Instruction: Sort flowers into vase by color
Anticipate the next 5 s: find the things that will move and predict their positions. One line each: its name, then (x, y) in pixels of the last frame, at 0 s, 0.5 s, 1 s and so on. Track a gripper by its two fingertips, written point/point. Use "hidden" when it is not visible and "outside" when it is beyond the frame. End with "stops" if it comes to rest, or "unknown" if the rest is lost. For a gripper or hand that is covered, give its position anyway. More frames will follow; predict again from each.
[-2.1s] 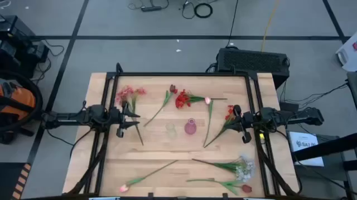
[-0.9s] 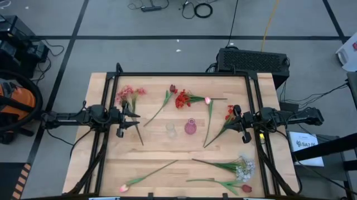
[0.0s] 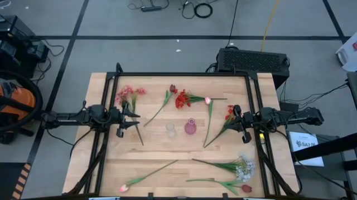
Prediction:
robot's right gripper: (224, 127)/(224, 127) (224, 127)/(224, 127) (224, 127)/(224, 127) (223, 119)/(223, 119) (222, 106)/(222, 106) (221, 109)/(221, 109) (235, 123)/(235, 123) (230, 125)/(234, 126) (222, 127)/(228, 129) (226, 128)/(232, 130) (229, 126)/(230, 126)

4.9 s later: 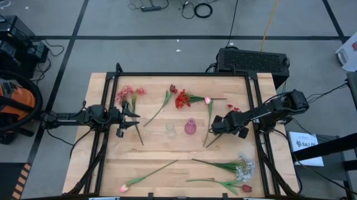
red flower bunch: (228, 121) (223, 110) (212, 100) (200, 95) (191, 99) (185, 103) (184, 104) (182, 105) (184, 107) (190, 111) (194, 112)
robot's left gripper: (140, 117)/(139, 123) (140, 117)/(140, 123) (140, 117)/(140, 123) (140, 117)/(140, 123) (140, 116)/(140, 122) (140, 116)/(140, 122) (140, 116)/(140, 122) (140, 116)/(140, 122) (140, 116)/(140, 122) (140, 116)/(140, 122) (138, 106)/(139, 111)
robot's right gripper: (227, 127)/(230, 128) (226, 114)/(226, 114) (213, 101)/(213, 100) (199, 97)/(199, 97) (192, 104)/(192, 104) (190, 104)/(190, 104) (192, 106)/(192, 106) (186, 111)/(186, 111) (186, 113)/(187, 110) (193, 113)/(194, 110) (202, 116)/(203, 113)

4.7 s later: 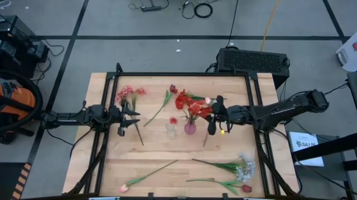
pink flower bunch: (131, 106) (131, 106) (131, 106) (131, 106) (131, 106) (132, 106) (134, 105) (139, 100) (148, 89) (157, 79) (161, 86)
robot's left gripper: (140, 114)/(140, 120) (135, 99)/(136, 103) (132, 92)/(134, 95) (133, 101)/(138, 101) (129, 109)/(134, 108) (131, 114)/(136, 113) (135, 113)/(135, 113) (139, 104)/(139, 104) (145, 81)/(146, 81) (162, 87)/(162, 87) (164, 99)/(164, 99)
robot's right gripper: (198, 114)/(199, 110) (207, 118)/(208, 115) (220, 119)/(221, 119) (221, 119)/(222, 118) (221, 116)/(222, 116) (221, 116)/(222, 116) (221, 116)/(222, 115) (224, 115)/(225, 114) stops

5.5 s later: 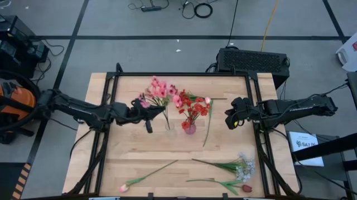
pink flower bunch: (162, 98) (171, 111) (170, 113) (167, 112) (163, 110) (160, 109) (162, 107) (163, 105) (158, 107) (158, 103) (159, 103)
robot's left gripper: (166, 108)/(166, 108) (171, 116)/(171, 119) (171, 117)/(171, 120) (170, 117)/(171, 122) (167, 115)/(169, 123) (163, 115)/(166, 122) (160, 116)/(163, 123) (153, 117)/(156, 124) (144, 117)/(147, 124) (132, 113)/(137, 118) (135, 112)/(139, 117)

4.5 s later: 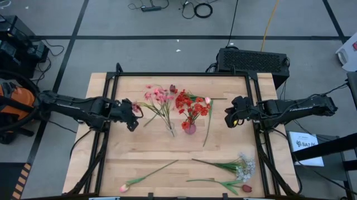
robot's left gripper: (132, 113)/(137, 118) (135, 112)/(139, 117) (129, 110)/(134, 115) (130, 129)/(136, 132) (136, 143)/(142, 146) (136, 130)/(142, 134) (143, 121)/(148, 126) (141, 132)/(145, 137) (142, 151)/(149, 153) (143, 156)/(150, 158) (145, 151)/(150, 156)
robot's right gripper: (225, 111)/(226, 110) (223, 109)/(224, 108) (224, 107)/(224, 106) (233, 109)/(233, 109) (232, 112)/(232, 112) (231, 109)/(231, 108) (230, 108)/(230, 108) (230, 109)/(230, 109) (229, 111)/(229, 111) (231, 125)/(231, 125) (228, 136)/(228, 136)

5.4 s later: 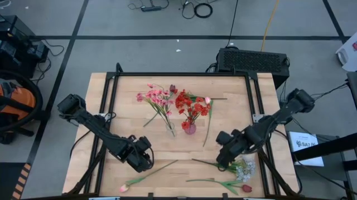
pale blue flower bunch: (232, 167) (232, 167) (232, 167) (233, 168) (240, 166) (239, 167) (235, 168) (231, 168) (231, 167) (233, 168) (235, 168)
robot's left gripper: (145, 149)/(149, 155) (147, 148)/(151, 155) (165, 150)/(167, 159) (173, 151)/(174, 159) (182, 153)/(184, 163) (198, 148)/(199, 157) (213, 146)/(213, 152) (221, 148)/(218, 153) (224, 149)/(223, 152) stops
robot's right gripper: (223, 152)/(223, 152) (222, 168)/(223, 164) (223, 171)/(224, 164) (225, 169)/(225, 167) (231, 165)/(231, 165) (234, 155)/(234, 155) (223, 157)/(223, 157) (221, 156)/(221, 155) (221, 156)/(221, 156) (221, 156)/(221, 156) (228, 148)/(230, 148)

